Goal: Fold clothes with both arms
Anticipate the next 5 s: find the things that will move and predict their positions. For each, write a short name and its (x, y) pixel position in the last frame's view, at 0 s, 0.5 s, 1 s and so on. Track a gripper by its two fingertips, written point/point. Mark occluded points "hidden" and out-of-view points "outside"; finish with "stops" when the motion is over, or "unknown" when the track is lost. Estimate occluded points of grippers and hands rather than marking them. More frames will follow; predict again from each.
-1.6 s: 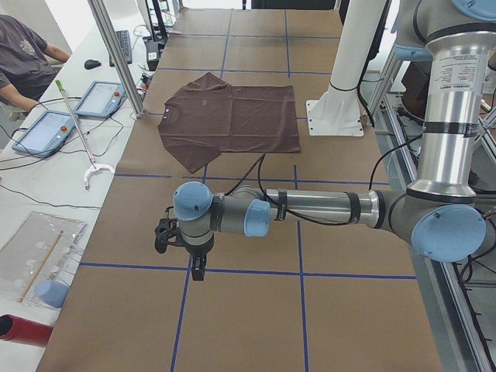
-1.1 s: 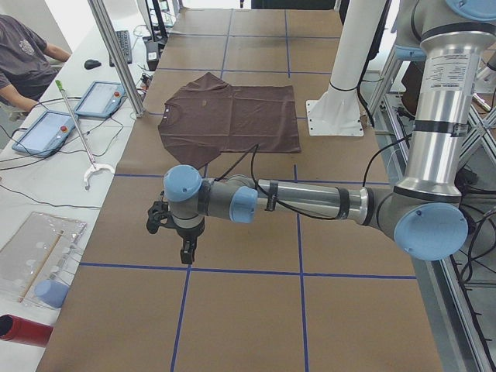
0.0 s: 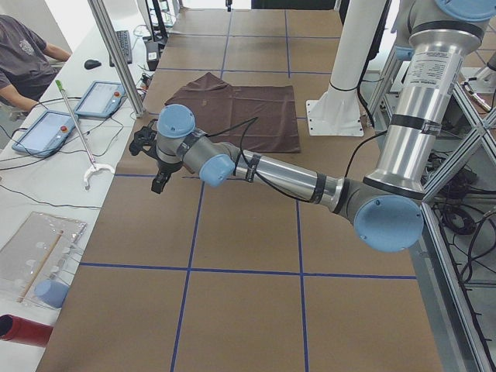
robot's left gripper: (160, 186)/(173, 164) (166, 169)/(179, 149) (166, 163)/(178, 143) (166, 162)/(177, 142) (166, 161)/(176, 141) (166, 161)/(176, 141) (166, 161)/(176, 141) (165, 160)/(176, 140) (164, 158)/(175, 138) (164, 157)/(175, 137) (169, 150)/(178, 132)
robot's right gripper: (228, 15)/(226, 11) (216, 34)/(215, 30) (207, 58)/(208, 52) (207, 72)/(208, 65) (209, 77)/(210, 69) (210, 79)/(210, 72) (208, 78)/(208, 76) (204, 77)/(204, 77) (198, 86)/(198, 86) (199, 98)/(199, 96) (202, 96)/(202, 88)

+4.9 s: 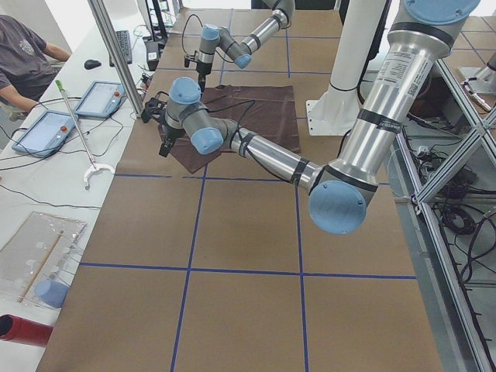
robot's left gripper: (166, 153)/(176, 134) (181, 150)/(187, 133) (181, 162)/(185, 146) (185, 173)/(187, 157) (189, 174)/(191, 159) (192, 174)/(194, 160) (192, 173)/(194, 162) (192, 166)/(193, 163) (191, 148)/(191, 148) (201, 123)/(201, 123) (203, 123)/(203, 117)
robot's right gripper: (200, 97)/(200, 90) (208, 88)/(208, 81) (219, 75)/(220, 68) stops

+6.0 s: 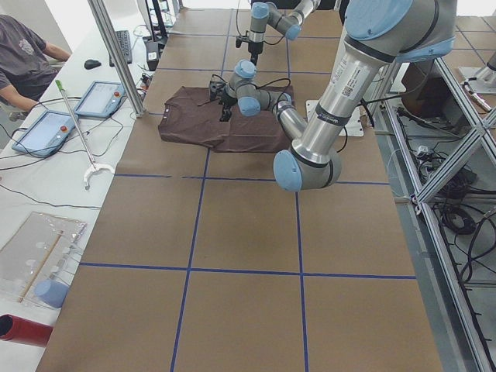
robot's left gripper: (223, 120)/(222, 104) (226, 120)/(225, 104) (226, 119)/(225, 103) (226, 119)/(225, 103) (226, 120)/(225, 104) (226, 121)/(225, 105) (226, 121)/(225, 105) (238, 127)/(236, 112) (268, 132)/(264, 117) (286, 141)/(279, 127) (291, 149)/(283, 136)
robot's right gripper: (258, 81)/(260, 73) (283, 91)/(285, 84) (288, 91)/(289, 83) (290, 90)/(291, 82) (291, 91)/(292, 85) (292, 90)/(292, 88) (292, 88)/(292, 88) (291, 87)/(291, 87) stops

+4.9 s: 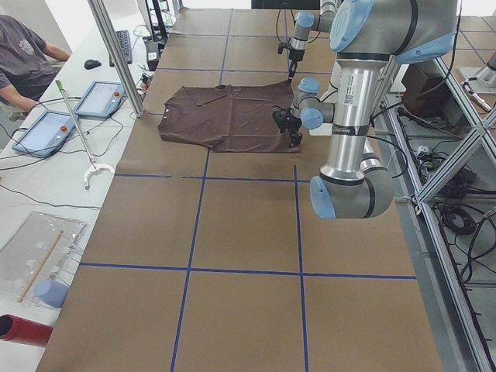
robot's left gripper: (290, 148)/(282, 135) (297, 152)/(289, 139) (300, 153)/(292, 141) (297, 152)/(293, 145) (293, 149)/(293, 149) (296, 152)/(292, 145) (301, 155)/(293, 142) (302, 156)/(294, 144) (302, 156)/(295, 145) (301, 156)/(296, 148) (299, 153)/(299, 152)

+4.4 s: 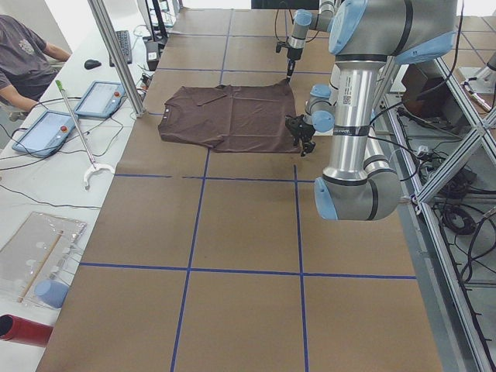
brown t-shirt: (230, 118) (231, 118) (232, 117) (233, 117) (244, 116) (248, 116) (243, 116) (237, 116) (231, 117) (225, 117) (222, 117)
robot's left gripper: (301, 156)/(296, 148) (300, 153)/(298, 151) (299, 151)/(299, 151) (300, 142)/(300, 142) (309, 131)/(309, 131) (319, 121)/(319, 121) (304, 115)/(304, 114) (270, 112)/(270, 112) (239, 123)/(239, 122) (211, 136)/(211, 135) (197, 139)/(197, 139)
robot's right gripper: (287, 83)/(287, 82) (287, 82)/(287, 82) (287, 82)/(287, 82) (289, 79)/(289, 79) (300, 73)/(300, 72) (306, 66)/(306, 66) (289, 64)/(289, 64) (254, 65)/(254, 65) (228, 69)/(228, 68) (211, 73)/(211, 73) (202, 74)/(202, 74)

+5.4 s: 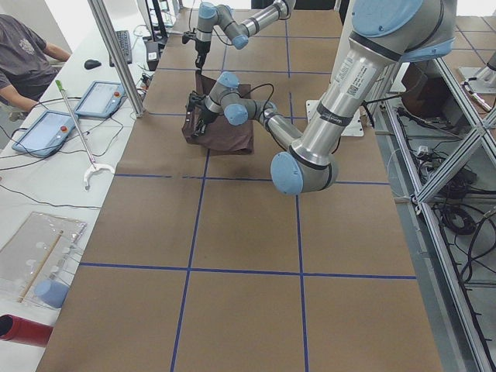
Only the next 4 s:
brown t-shirt: (219, 117) (219, 118) (219, 119) (219, 119) (219, 119) (223, 116) (229, 112) (234, 107) (254, 101)
robot's left gripper: (194, 137)/(194, 137) (193, 138)/(194, 135) (195, 138)/(197, 125) (198, 133)/(200, 120) stops
robot's right gripper: (200, 75)/(200, 75) (200, 76)/(201, 75) (211, 74)/(215, 69) (236, 81)/(239, 75) (244, 89)/(247, 82) (246, 90)/(248, 86) (248, 87)/(248, 87) (272, 74)/(272, 74) (302, 77)/(302, 76)

